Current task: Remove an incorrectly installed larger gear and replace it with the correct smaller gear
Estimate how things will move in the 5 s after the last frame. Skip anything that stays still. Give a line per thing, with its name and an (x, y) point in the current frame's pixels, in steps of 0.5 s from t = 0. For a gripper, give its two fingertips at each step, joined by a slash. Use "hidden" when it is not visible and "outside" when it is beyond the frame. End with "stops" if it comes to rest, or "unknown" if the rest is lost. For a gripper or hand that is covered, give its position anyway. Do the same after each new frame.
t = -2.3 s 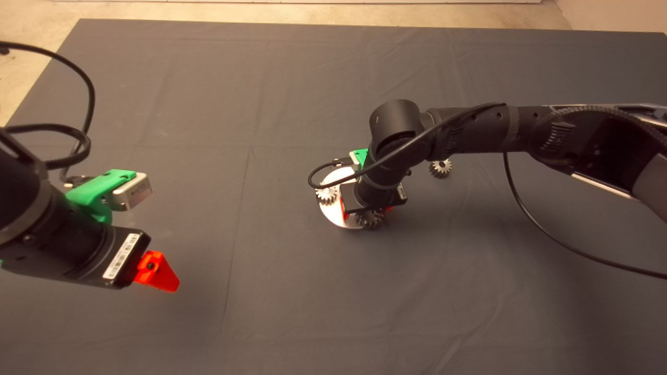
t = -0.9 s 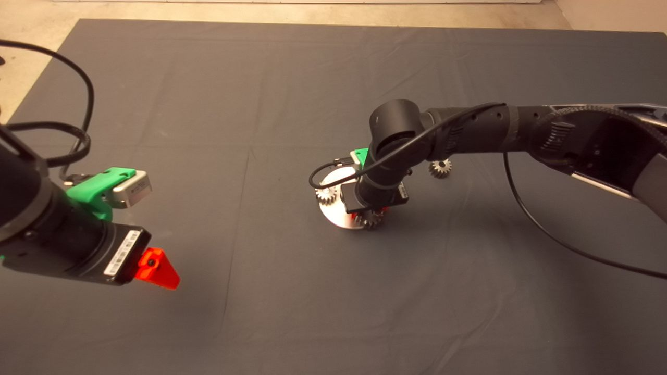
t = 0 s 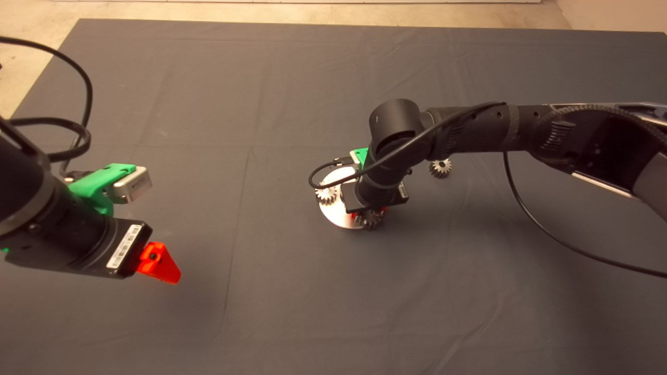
large metal gear: (369, 215) (371, 190) (419, 175) (512, 210) (533, 240) (531, 250) (526, 248) (521, 246) stops
left gripper: (179, 280)/(173, 278) (180, 279)/(174, 277) (189, 277)/(182, 275) (190, 277)/(184, 275) stops
right gripper: (353, 220)/(379, 217) (356, 193)/(383, 189) (400, 175)/(430, 172) (490, 208)/(523, 207) (511, 237)/(544, 237) (504, 243)/(536, 243) (488, 234)/(520, 233) (473, 225)/(504, 223) (465, 176)/(494, 174) (457, 157)/(486, 153) (448, 162)/(480, 158)

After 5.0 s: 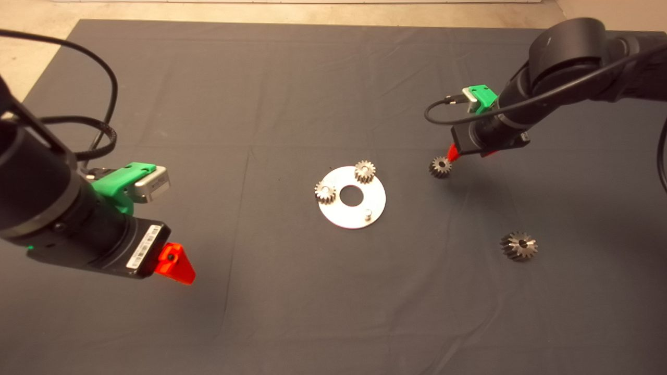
right gripper: (448, 162)/(480, 158) (447, 167)/(482, 163) (446, 172)/(484, 168) (426, 170)/(462, 168) (426, 168)/(461, 166) (425, 171)/(459, 169) (423, 174)/(458, 172) (416, 175)/(452, 173) (416, 173)/(451, 170) (429, 172)/(461, 170) (425, 173)/(455, 171)

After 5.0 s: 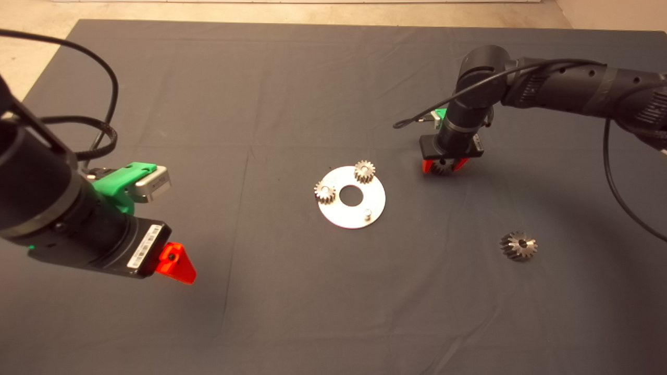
right gripper: (425, 173)/(455, 171) (424, 172)/(454, 170) (428, 160)/(456, 158) (431, 158)/(461, 156) (427, 153)/(457, 151) (425, 155)/(455, 152) (424, 157)/(457, 154) (426, 159)/(459, 157) (424, 163)/(457, 160) (422, 167)/(454, 164) (422, 170)/(452, 166)

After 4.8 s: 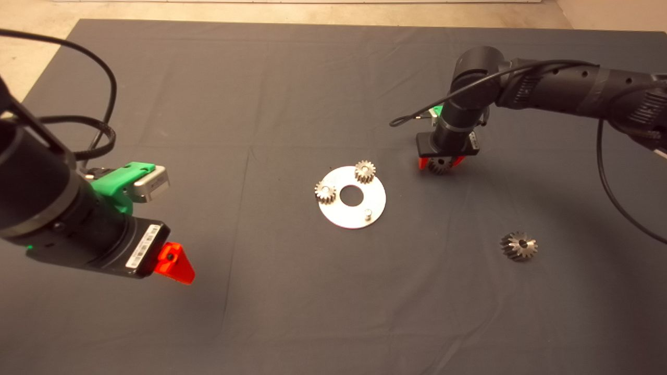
small metal gear: (440, 165) (440, 165) (440, 165) (438, 163) (436, 161) (434, 158) (418, 159) (401, 160) (384, 161) (378, 178) (377, 193)
right gripper: (421, 170)/(452, 167) (423, 170)/(451, 166) (425, 170)/(450, 166) (424, 168)/(448, 164) (423, 165)/(446, 162) (421, 163)/(444, 160) (405, 163)/(428, 160) (388, 164)/(412, 161) (371, 165)/(395, 161) (366, 180)/(391, 177) (365, 196)/(390, 192)

